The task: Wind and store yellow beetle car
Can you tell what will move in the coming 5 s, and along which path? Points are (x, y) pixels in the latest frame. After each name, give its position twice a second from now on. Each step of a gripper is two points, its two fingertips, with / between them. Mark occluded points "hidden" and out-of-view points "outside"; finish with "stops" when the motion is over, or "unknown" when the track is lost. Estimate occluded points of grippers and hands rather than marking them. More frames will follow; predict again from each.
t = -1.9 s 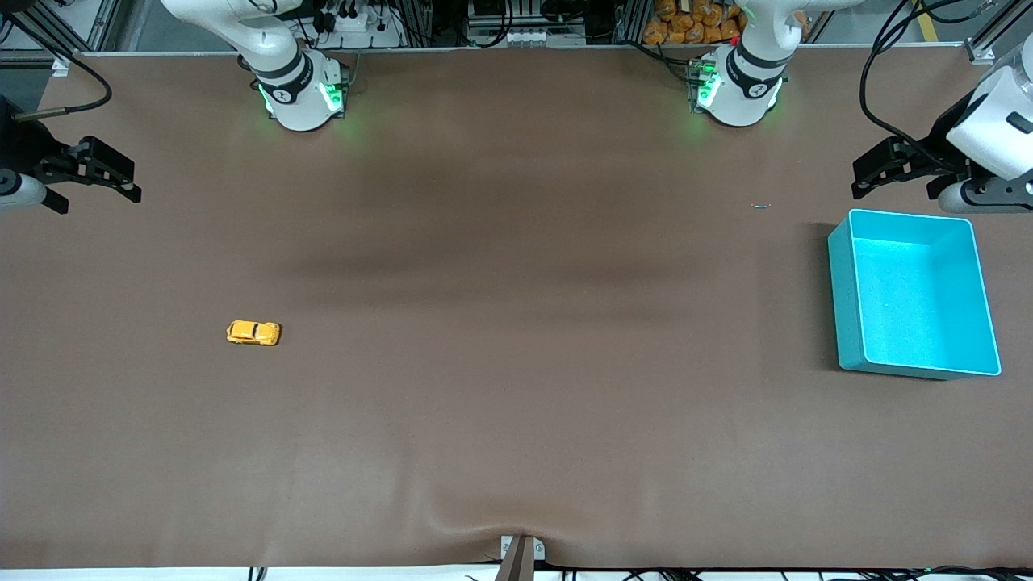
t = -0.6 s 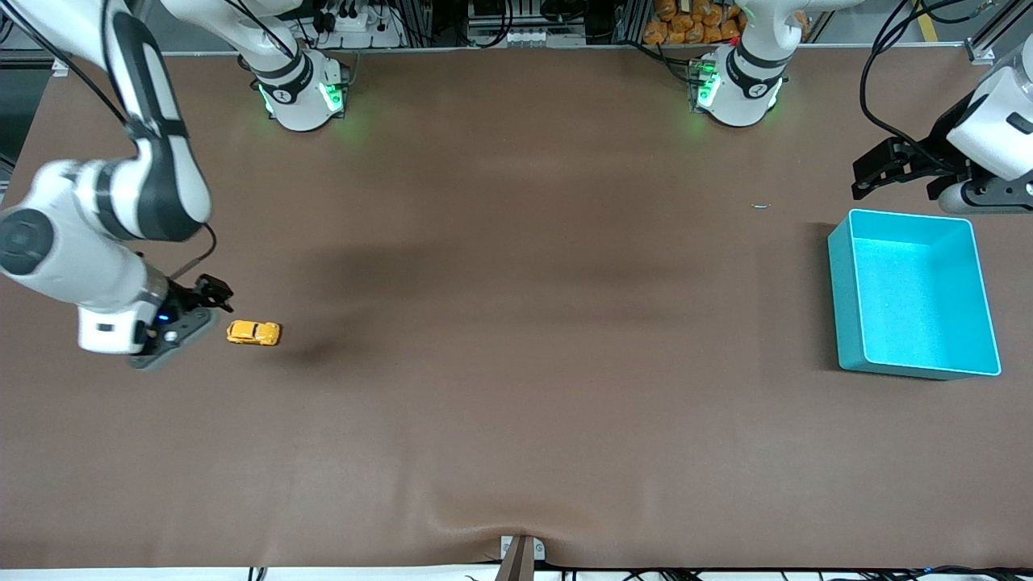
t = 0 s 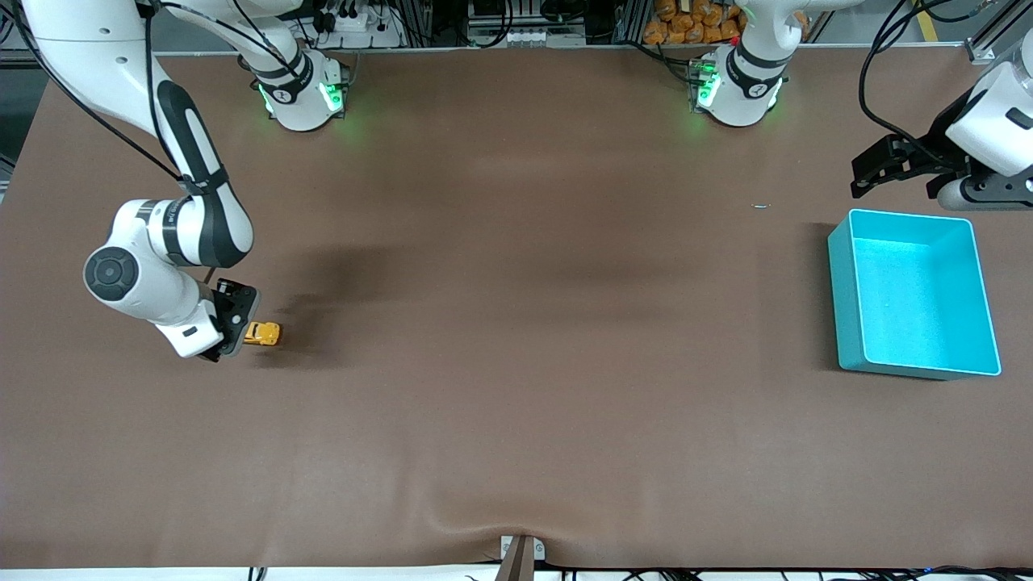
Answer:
yellow toy beetle car: (253, 332) (253, 332) (253, 332) (249, 332) (237, 332) (222, 332) (208, 332) (191, 331) (186, 331) (199, 332) (324, 327)
robot's left gripper: (857, 191)/(926, 192) (860, 191)/(929, 191) (860, 192)/(929, 191) (860, 193)/(929, 191) (885, 195)/(953, 190) (880, 194)/(947, 189) (863, 192)/(930, 190) (856, 192)/(923, 190) stops
robot's right gripper: (229, 348)/(246, 307) (244, 347)/(253, 309) (248, 343)/(253, 317) (247, 339)/(251, 323) (236, 339)/(239, 323) (217, 339)/(221, 323) (204, 339)/(209, 322) (184, 338)/(188, 322) (177, 338)/(180, 322) (172, 347)/(179, 317) (151, 344)/(165, 303)

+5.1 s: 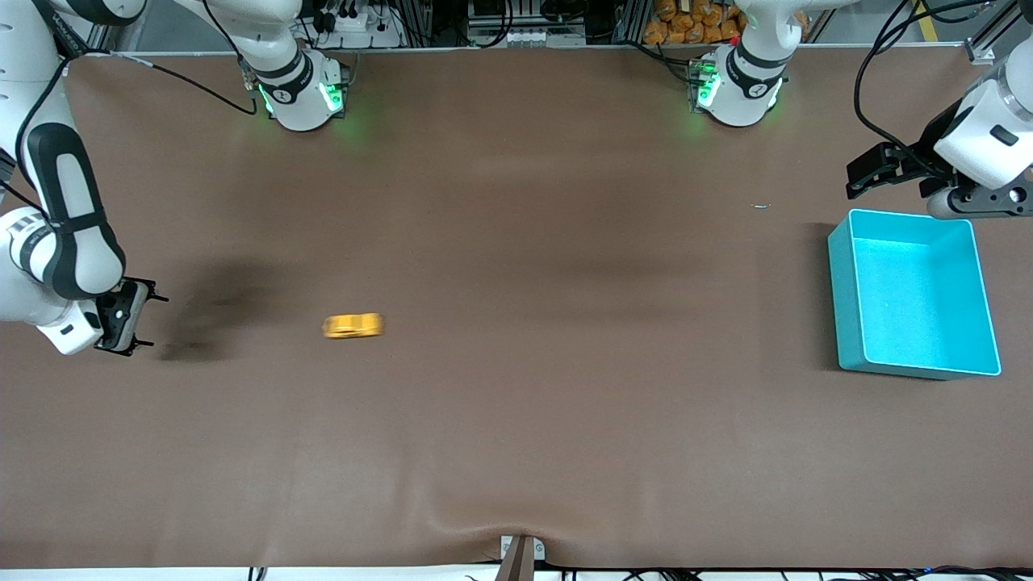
yellow toy beetle car: (353, 326) (559, 304) (706, 281) (774, 267) (790, 264) (804, 261) stops
robot's left gripper: (852, 192)/(919, 191) (851, 193)/(917, 191) (834, 204)/(893, 188) (808, 223)/(857, 197) (798, 241)/(834, 209) (822, 251)/(840, 212) (832, 262)/(836, 220) (826, 267)/(828, 226) (817, 276)/(816, 237) (809, 282)/(808, 244) (805, 285)/(803, 249)
robot's right gripper: (150, 342)/(163, 301) (144, 339)/(159, 299) (144, 339)/(160, 299) (145, 342)/(161, 302) (109, 350)/(130, 306) (87, 347)/(126, 304) (95, 316)/(149, 284) (81, 279)/(144, 263) (53, 235)/(119, 226) (50, 213)/(117, 204) (45, 215)/(112, 206)

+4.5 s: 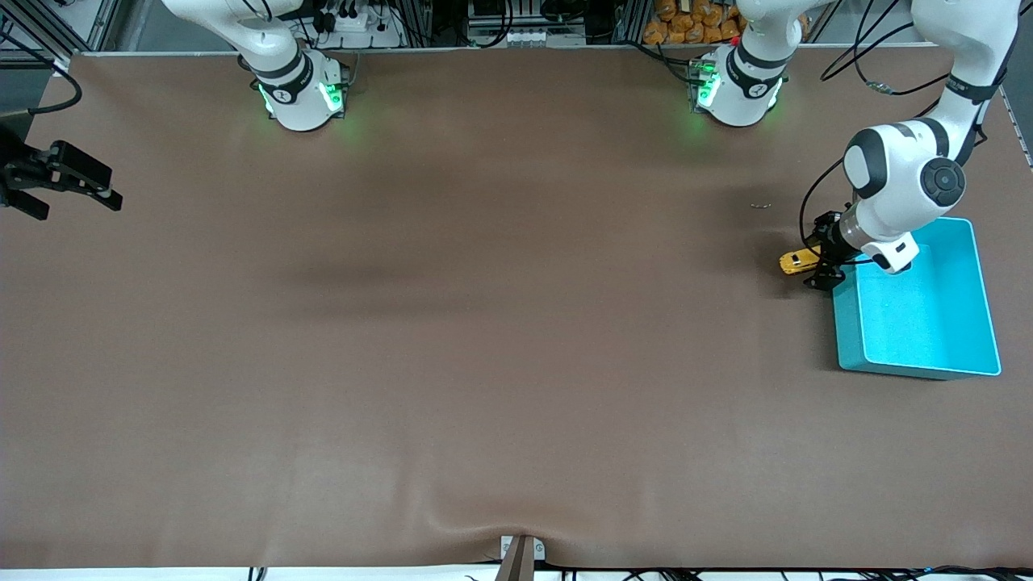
yellow toy beetle car: (804, 261) (806, 266) (807, 271) (809, 276) (809, 279) (845, 288) (903, 283) (944, 279) (964, 278) (933, 292) (917, 301)
robot's left gripper: (809, 282)/(808, 244) (805, 285)/(803, 249) (809, 280)/(807, 260) (801, 286)/(800, 268) (802, 286)/(807, 268) (836, 295)/(847, 278) (895, 290)/(913, 275) (943, 273)/(968, 265) (948, 273)/(975, 272) (918, 287)/(943, 287) (907, 296)/(931, 298)
robot's right gripper: (50, 213)/(117, 204) (44, 215)/(112, 206) (40, 215)/(109, 207) (37, 213)/(106, 206) (18, 208)/(87, 203) (18, 207)/(87, 203) stops

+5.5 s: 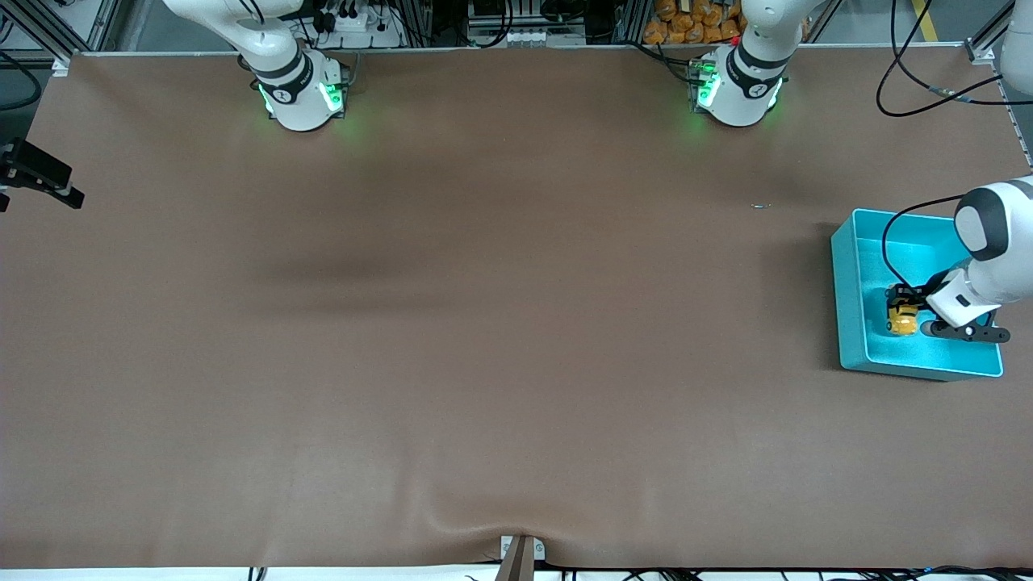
robot's left gripper: (892, 305)/(914, 307) (883, 306)/(905, 309) (881, 303)/(923, 307) (894, 310)/(940, 314) (920, 310)/(974, 315) (925, 294)/(985, 296) (885, 287)/(947, 287) (871, 257)/(934, 254) (856, 212)/(920, 211) (832, 185)/(898, 184) (841, 194)/(910, 195)

